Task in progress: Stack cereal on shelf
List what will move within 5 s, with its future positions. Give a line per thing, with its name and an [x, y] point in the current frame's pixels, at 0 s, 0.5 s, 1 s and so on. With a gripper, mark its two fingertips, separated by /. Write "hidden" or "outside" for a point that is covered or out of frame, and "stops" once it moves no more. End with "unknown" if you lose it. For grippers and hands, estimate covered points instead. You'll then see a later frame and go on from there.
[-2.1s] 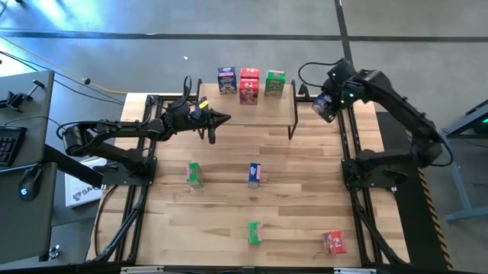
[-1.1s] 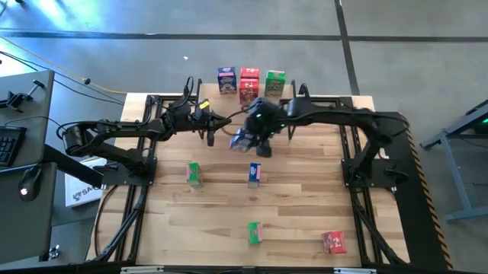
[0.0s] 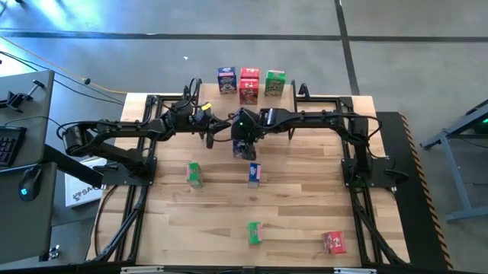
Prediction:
blue cereal box: [241, 148] [241, 148] [242, 148] [242, 148] [242, 148] [241, 148] [234, 133] [228, 104] [227, 90] stops
robot's left gripper: [231, 125]/[231, 125] [232, 123]/[232, 123] [237, 129]/[237, 132] [243, 134]/[243, 148] [243, 137]/[243, 151] [242, 140]/[242, 149] [236, 131]/[235, 138] [222, 90]/[224, 98] [227, 85]/[228, 95] [227, 81]/[229, 93] [213, 89]/[215, 96]
robot's right gripper: [238, 150]/[238, 139] [246, 139]/[246, 135] [265, 134]/[265, 134] [276, 135]/[276, 135] [276, 137]/[276, 137] [276, 137]/[276, 137] [276, 138]/[276, 138] stops

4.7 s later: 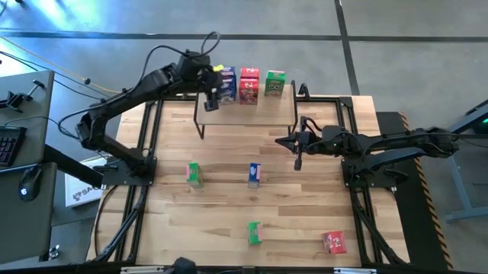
robot's left gripper: [224, 78]/[227, 90] [215, 91]/[215, 92] [216, 87]/[217, 87] [220, 101]/[220, 102] [220, 95]/[220, 96] [222, 99]/[222, 99] [223, 96]/[224, 96] [217, 105]/[217, 105] [202, 131]/[203, 132] [189, 160]/[197, 163] [186, 175]/[200, 178]

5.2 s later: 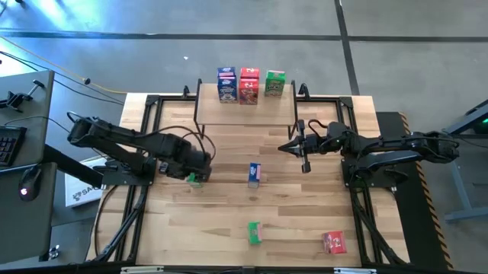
robot's left gripper: [184, 177]/[199, 180] [184, 172]/[199, 174] [183, 173]/[198, 176] [183, 171]/[196, 175] [197, 154]/[204, 161] [190, 154]/[198, 161] [179, 169]/[190, 178] [185, 170]/[195, 178] [187, 164]/[196, 173] [185, 159]/[189, 164] [191, 161]/[191, 161]

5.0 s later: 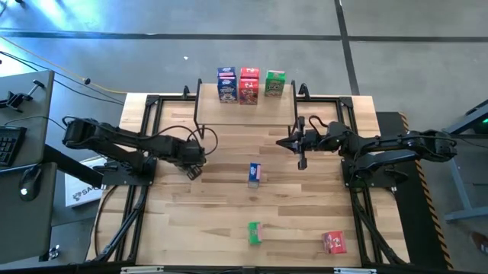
green cereal box: hidden [201, 161] [202, 162] [208, 161] [208, 161] [208, 162] [208, 162] [208, 163] [212, 164] stops
robot's left gripper: [191, 161]/[191, 161] [214, 165]/[214, 165] [201, 168]/[201, 168] [208, 175]/[208, 176] [197, 181]/[197, 181] [200, 177]/[200, 177] [204, 179]/[204, 179] [208, 178]/[208, 178] [210, 172]/[210, 173] [210, 170]/[210, 170] [210, 168]/[210, 168]
robot's right gripper: [277, 142]/[277, 142] [277, 141]/[277, 141] [276, 142]/[276, 142] [256, 150]/[256, 150] [225, 154]/[225, 154] [219, 155]/[219, 155] [222, 161]/[222, 161] [220, 167]/[220, 166] [221, 162]/[221, 162] [222, 164]/[222, 164] [224, 164]/[224, 164]

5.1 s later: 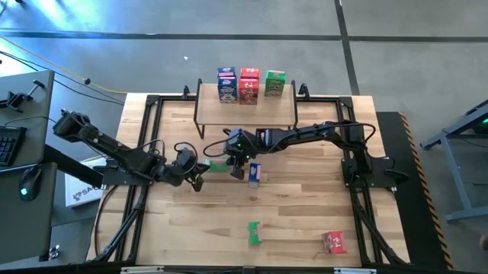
green cereal box: [216, 165] [217, 161] [217, 162] [218, 163] [220, 162] [221, 162] [221, 160] [230, 150] [267, 110] [275, 94] [273, 93]
robot's left gripper: [210, 167]/[210, 167] [209, 162]/[209, 162] [208, 162]/[208, 163] [207, 162]/[209, 166] [204, 160]/[205, 161] [203, 159]/[203, 159] [203, 157]/[203, 157] [203, 156]/[203, 157] [207, 155]/[208, 155] stops
robot's right gripper: [225, 165]/[225, 165] [225, 160]/[225, 160] [225, 160]/[226, 158] [232, 161]/[232, 148] [222, 163]/[225, 147] [219, 167]/[223, 152] [220, 164]/[222, 156] [226, 154]/[227, 147] [273, 106]/[274, 97] [275, 98]/[276, 90] [272, 97]/[274, 87]

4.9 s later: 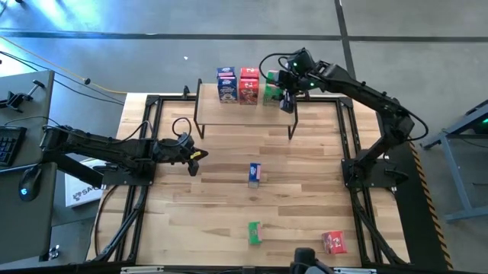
blue cereal box: [255, 175] [255, 175] [255, 175] [255, 175] [255, 175] [254, 175] [250, 176] [239, 177] stops
robot's left gripper: [208, 154]/[208, 154] [208, 154]/[208, 154] [210, 151]/[210, 151] [222, 153]/[222, 153] [224, 148]/[224, 148] [224, 146]/[224, 146] [223, 147]/[223, 147] [223, 147]/[223, 147] [223, 154]/[223, 154] [225, 173]/[225, 173] [231, 187]/[231, 187]
robot's right gripper: [272, 98]/[274, 89] [271, 91]/[274, 78] [282, 105]/[283, 99] [272, 143]/[272, 142] [265, 167]/[270, 163] [248, 176]/[263, 172] [245, 176]/[261, 174] [247, 177]/[263, 176] [262, 178]/[267, 172] [261, 161]/[261, 160] [257, 170]/[257, 170]

